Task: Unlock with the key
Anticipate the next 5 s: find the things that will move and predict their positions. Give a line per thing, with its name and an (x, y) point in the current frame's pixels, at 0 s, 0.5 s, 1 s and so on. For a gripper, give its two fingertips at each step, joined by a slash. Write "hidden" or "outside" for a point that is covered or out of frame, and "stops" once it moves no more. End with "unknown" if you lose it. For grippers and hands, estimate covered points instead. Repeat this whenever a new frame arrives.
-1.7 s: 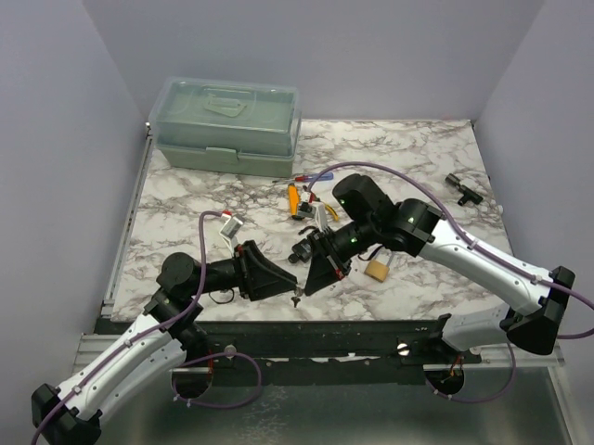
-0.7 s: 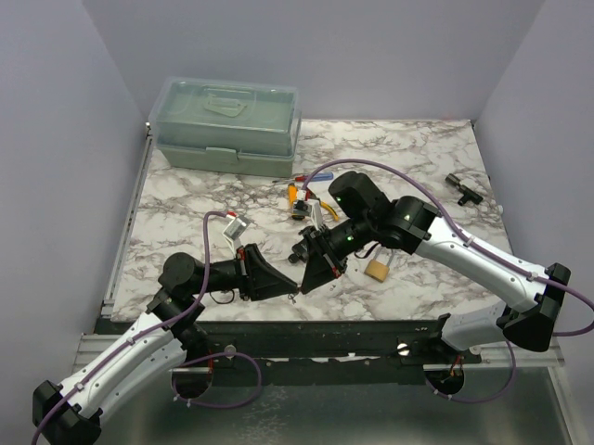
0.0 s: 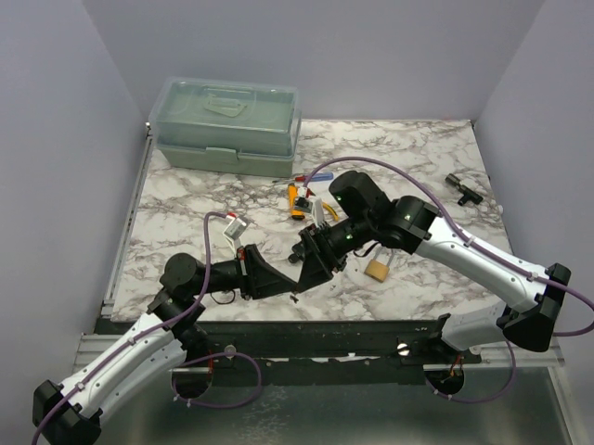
brass padlock with long shackle: (380, 263) (380, 263) (380, 263) (380, 263) (380, 263) (380, 263) (380, 263) (380, 263) (380, 263) (379, 261) (376, 243)
small keys on a ring: (295, 295) (288, 286) (281, 278) (276, 271) (275, 271) (275, 271) (275, 271) (275, 270) (275, 269) (275, 269) (281, 268)
robot's left gripper: (298, 284)/(298, 284) (290, 273)/(290, 273) (282, 267)/(282, 267) (274, 268)/(274, 268) (272, 267)/(272, 267) (273, 267)/(273, 267) (274, 266)/(274, 266) (274, 265)/(274, 265) (273, 263)/(273, 263) (274, 263)/(274, 263) (277, 261)/(277, 261)
robot's right gripper: (298, 288)/(304, 281) (309, 258)/(332, 246) (338, 241)/(369, 250) (360, 246)/(387, 267) (363, 258)/(391, 276) (366, 261)/(395, 276) (368, 262)/(392, 273) (369, 264)/(391, 274) (371, 265)/(388, 273) (370, 263)/(387, 271) (365, 234)/(380, 247)

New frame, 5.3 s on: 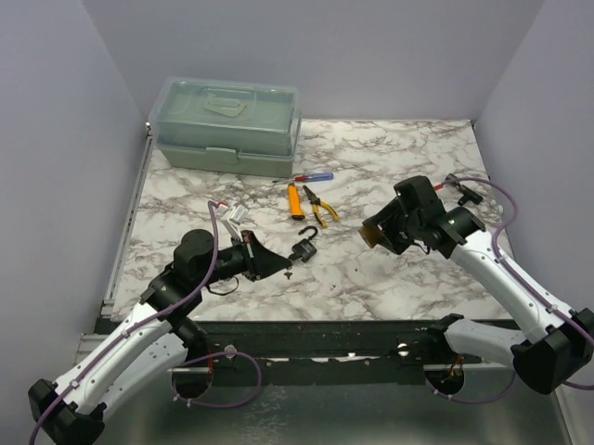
brass padlock with long shackle: (377, 232) (383, 235) (386, 240) (388, 243) (389, 244) (390, 244) stops
small keys on a ring: (291, 268) (307, 259) (325, 257) (343, 255) (354, 254) (360, 255) (367, 255) stops
robot's left gripper: (290, 261)/(290, 261) (307, 252)/(307, 252) (330, 255)/(330, 255) (345, 248)/(345, 248) (360, 250)/(360, 250) (364, 250)/(364, 250) (367, 249)/(367, 249) (367, 247)/(367, 247) stops
robot's right gripper: (368, 224)/(380, 240) (375, 226)/(384, 244) (378, 228)/(386, 248) (380, 233)/(388, 252) (381, 233)/(389, 253) stops

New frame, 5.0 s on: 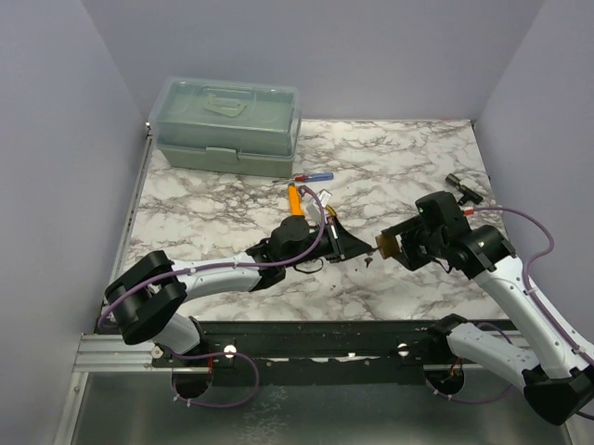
brass padlock with long shackle: (394, 244) (394, 243) (394, 242) (394, 241) (392, 241) (389, 241) (382, 237) (347, 229) (309, 237) (304, 237) (302, 236)
small keys on a ring: (370, 255) (374, 251) (375, 249) (375, 248) (373, 249) (370, 251) (368, 251) (342, 252) (308, 263) (302, 265) (300, 264)
robot's left gripper: (370, 245)/(370, 245) (374, 244)/(374, 244) (375, 242)/(375, 242) (375, 240)/(375, 240) (376, 239)/(376, 239) (359, 247)/(366, 246) (333, 252)/(346, 255) (315, 256)/(332, 260) (295, 245)/(310, 248) (290, 250)/(305, 251) (294, 249)/(302, 250)
robot's right gripper: (385, 234)/(393, 254) (386, 233)/(394, 253) (384, 233)/(391, 252) (383, 231)/(391, 251) (384, 230)/(392, 250) (380, 233)/(388, 252) (377, 228)/(389, 244) (332, 229)/(348, 236) (297, 243)/(316, 246) (291, 239)/(310, 242) (288, 244)/(307, 246)

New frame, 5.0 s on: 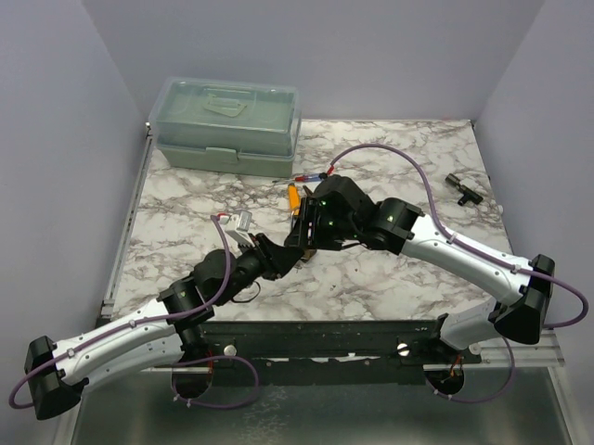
brass padlock with long shackle: (302, 236) (294, 235) (287, 235) (291, 237) (295, 239) (296, 243) (295, 251) (292, 260) (291, 263) (284, 255) (275, 241)
small keys on a ring: (300, 264) (292, 267) (284, 267) (287, 271) (290, 274) (291, 280) (291, 287) (291, 294) (291, 300) (289, 289) (285, 271)
robot's left gripper: (296, 249)/(301, 249) (294, 249)/(296, 249) (287, 250)/(288, 250) (295, 256)/(296, 257) (297, 254)/(297, 255) (294, 251)/(295, 256) (276, 253)/(279, 259) (290, 265)/(292, 270) (294, 272)/(295, 274) (288, 270)/(289, 273) (277, 247)/(279, 247)
robot's right gripper: (288, 243)/(306, 245) (284, 236)/(311, 239) (313, 237)/(327, 233) (301, 243)/(307, 237) (299, 247)/(301, 242) (300, 248)/(300, 248) (299, 255)/(300, 254) (296, 264)/(296, 264) (294, 267)/(294, 266) (298, 254)/(305, 239) (306, 235)/(324, 227)

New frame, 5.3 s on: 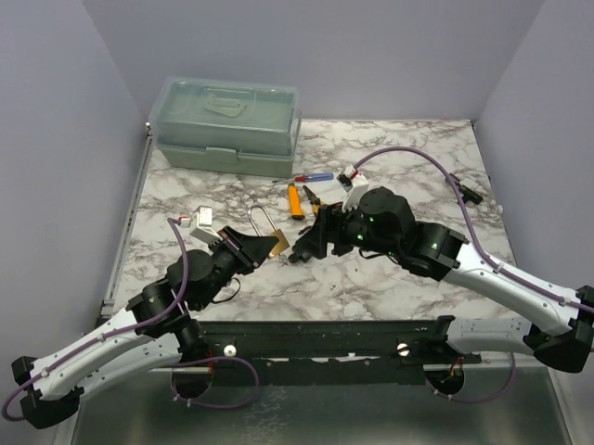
robot's right gripper: (297, 242)/(317, 235) (269, 267)/(288, 255) (273, 261)/(293, 250) (270, 257)/(287, 247) (273, 255)/(285, 248) (273, 254)/(281, 249) (274, 253)/(279, 250) (271, 254)/(276, 251) (274, 256)/(279, 253) stops

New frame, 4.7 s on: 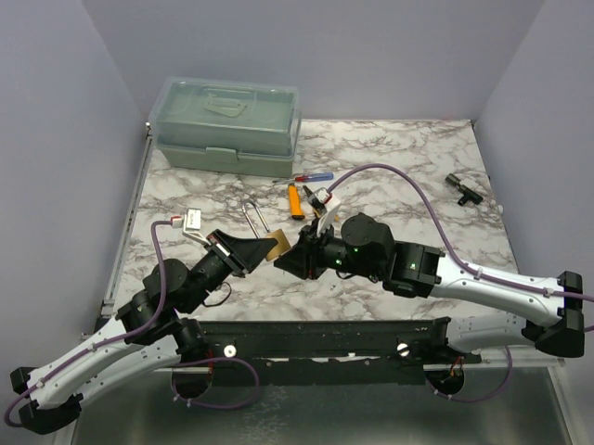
brass padlock with long shackle: (268, 233) (271, 233) (274, 232) (277, 234) (280, 244) (283, 246) (284, 247) (286, 248) (289, 251) (291, 253) (296, 261)
small keys on a ring: hidden (286, 266) (289, 267) (292, 272) (292, 278) (293, 281) (295, 283) (296, 285) (301, 287) (306, 290) (312, 299)
robot's left gripper: (274, 241)/(276, 240) (276, 240)/(278, 240) (282, 241)/(283, 242) (283, 244)/(285, 246) (284, 252)/(286, 253) (291, 258)/(292, 259) (291, 258)/(292, 259) (289, 257)/(290, 259) (276, 253)/(279, 262) (251, 251)/(254, 260) (265, 243)/(270, 254)
robot's right gripper: (277, 258)/(280, 255) (279, 258)/(282, 256) (283, 262)/(285, 258) (282, 266)/(290, 253) (296, 266)/(304, 250) (289, 273)/(292, 260) (285, 272)/(287, 265) (285, 267)/(285, 266) (287, 268)/(288, 265) (296, 271)/(297, 269) (303, 283)/(303, 281)

